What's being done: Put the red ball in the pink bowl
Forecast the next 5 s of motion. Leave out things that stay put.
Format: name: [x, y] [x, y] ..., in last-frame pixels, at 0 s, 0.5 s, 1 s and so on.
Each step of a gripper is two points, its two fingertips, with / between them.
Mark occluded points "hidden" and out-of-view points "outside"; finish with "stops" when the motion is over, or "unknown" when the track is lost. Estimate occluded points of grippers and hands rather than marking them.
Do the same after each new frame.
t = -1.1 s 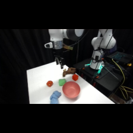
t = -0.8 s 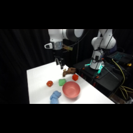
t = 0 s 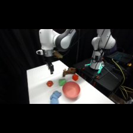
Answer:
red spotted ball: [50, 84] [50, 84] [50, 84] [50, 84] [50, 84] [49, 81] [49, 77] [55, 75] [64, 78] [70, 82] [72, 85]
robot gripper: [52, 74]/[49, 69] [51, 78]/[49, 73] [51, 82]/[49, 78] [51, 84]/[49, 80] [51, 84]/[49, 82] [50, 80]/[49, 79] [49, 76]/[49, 75] [56, 75]/[55, 73] [65, 78]/[64, 76] [71, 82]/[69, 80] [73, 84]/[71, 82]

